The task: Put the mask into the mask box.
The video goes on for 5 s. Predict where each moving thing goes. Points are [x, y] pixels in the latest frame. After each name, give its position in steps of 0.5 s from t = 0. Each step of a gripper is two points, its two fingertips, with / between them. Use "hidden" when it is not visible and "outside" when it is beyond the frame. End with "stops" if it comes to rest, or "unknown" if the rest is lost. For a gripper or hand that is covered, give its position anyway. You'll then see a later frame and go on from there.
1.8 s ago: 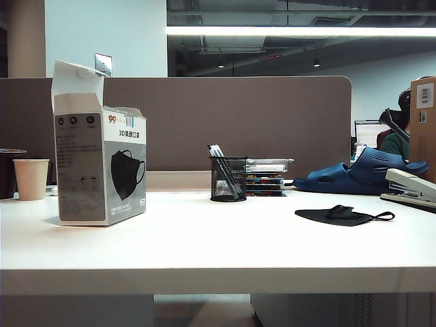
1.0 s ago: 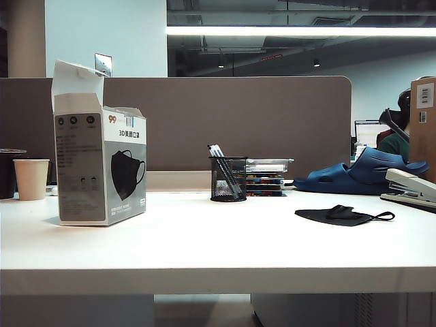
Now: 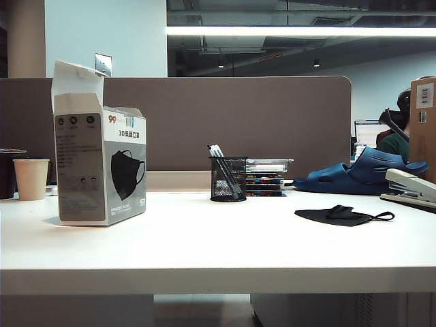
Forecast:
black face mask: [342, 215] [342, 215] [342, 215] [342, 215] [342, 215] [335, 215] [327, 215] [325, 215] [320, 213] [303, 185] [279, 135]
robot's right gripper: outside [426, 17]/outside [347, 95]/[392, 115] [315, 172]/[356, 182] [323, 207]/[365, 212] [340, 212]/[344, 213] [335, 207]/[336, 208] [308, 201]/[343, 209] [308, 219]/[323, 218] [305, 213]/[307, 213] [271, 135]/[272, 136]

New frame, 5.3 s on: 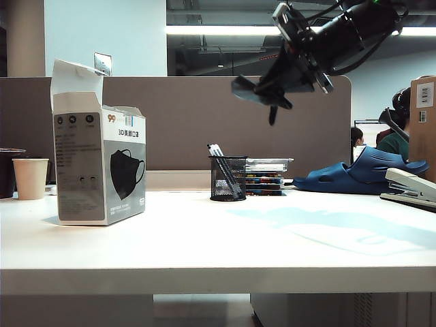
black face mask: [261, 94] [225, 57] [193, 27] [179, 20] [162, 28] [137, 42] [137, 63] [123, 85] [121, 83] [121, 85] [125, 85]
grey and white mask box: [100, 154] [100, 154] [100, 154] [100, 154] [101, 154] [114, 154] [134, 155] [130, 154] [118, 154] [114, 153] [112, 153]
robot's left gripper: outside [15, 26]/[43, 24] [43, 64]/[69, 68] [53, 84]/[78, 89] [74, 82]/[81, 83] [90, 81]/[92, 81] [100, 79]/[101, 79] [99, 79]/[100, 79] [83, 79]/[85, 79] [79, 80]/[81, 80] [78, 80]/[79, 80]
robot's right gripper: [254, 89]/[255, 90] [223, 49]/[224, 51] [192, 17]/[193, 19] [184, 7]/[185, 9] [160, 19]/[161, 21] [136, 37]/[138, 39] [138, 55]/[139, 56] [125, 88]/[126, 89] [122, 87]/[143, 102] [127, 72]/[150, 91] [136, 93]/[160, 112]

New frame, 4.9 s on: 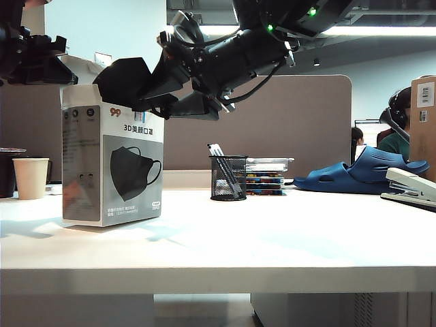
black face mask: [126, 86] [125, 87] [124, 95] [125, 100] [127, 101] [129, 97] [131, 85] [130, 113] [131, 124] [135, 126] [197, 147]
grey and white mask box: [112, 153] [113, 153] [118, 153] stops
robot's left gripper: [78, 80]/[79, 80] [80, 79]/[82, 79] [87, 78]/[89, 77] stops
robot's right gripper: [137, 94]/[161, 112] [127, 68]/[151, 89] [128, 90]/[153, 107] [129, 92]/[155, 110] [124, 71]/[161, 100] [118, 37]/[153, 69] [117, 9]/[151, 40] [117, 77]/[146, 103] [141, 82]/[170, 109] [153, 88]/[180, 117] [168, 87]/[196, 118]

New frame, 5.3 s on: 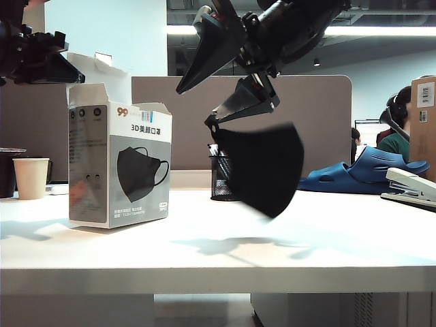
black face mask: [258, 167] [195, 139] [169, 85] [160, 68] [140, 87] [128, 116] [113, 123] [111, 112] [113, 111] [113, 110] [118, 99]
grey and white mask box: [117, 153] [121, 153] [131, 154] [138, 154] [137, 153] [120, 147] [97, 143] [101, 142] stops
robot's left gripper: [84, 79]/[86, 79] [87, 79]/[89, 78] [96, 76]/[97, 76] [103, 73]/[104, 73] [103, 73]/[104, 73] [95, 64]/[97, 64] [83, 63]/[84, 63] [86, 61]/[87, 60] [89, 60]/[90, 59] stops
robot's right gripper: [177, 91]/[204, 124] [159, 56]/[183, 90] outside/[172, 18] outside outside/[136, 33] [113, 46]/[138, 84] [115, 70]/[140, 110] [118, 65]/[120, 67] [121, 57]/[132, 73] [116, 43]/[127, 64] outside/[118, 47]

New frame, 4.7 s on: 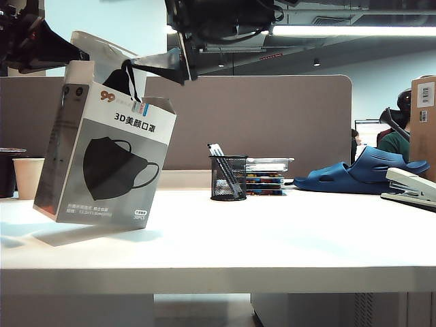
black face mask: [114, 109] [120, 95] [125, 91] [129, 91] [128, 93] [124, 103] hidden hidden hidden hidden hidden
grey and white mask box: [104, 142] [103, 142] [102, 142] [102, 141] [102, 140] [103, 138] [97, 126] [89, 119] [73, 131] [84, 142] [111, 152]
robot's left gripper: [89, 60]/[90, 59] [88, 61]/[89, 60] [88, 61]/[89, 60] [88, 61]/[89, 60] [88, 58]/[89, 58] [90, 57]/[90, 56] [92, 35]/[93, 34] [90, 33]/[91, 32] [71, 53]/[72, 53] [67, 73]/[69, 73] [66, 92]/[76, 90]
robot's right gripper: outside/[124, 61] outside/[127, 48] outside/[146, 51] [151, 19]/[172, 71] [140, 31]/[163, 86] [126, 41]/[155, 91] [142, 80]/[177, 118] [155, 90]/[190, 128] [182, 82]/[212, 110] [224, 63]/[240, 75] [279, 24]/[280, 24]

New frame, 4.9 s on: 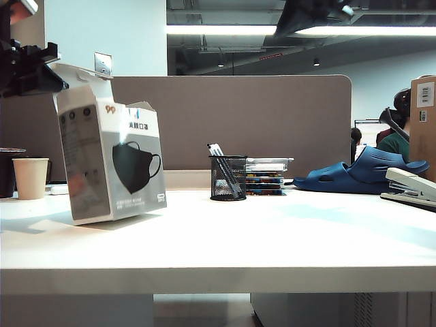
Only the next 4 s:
robot's left gripper: [69, 88]/[71, 87] [59, 77]/[92, 66] outside outside outside outside outside outside outside
robot's right gripper: [272, 37]/[273, 37] outside outside outside outside outside outside outside outside

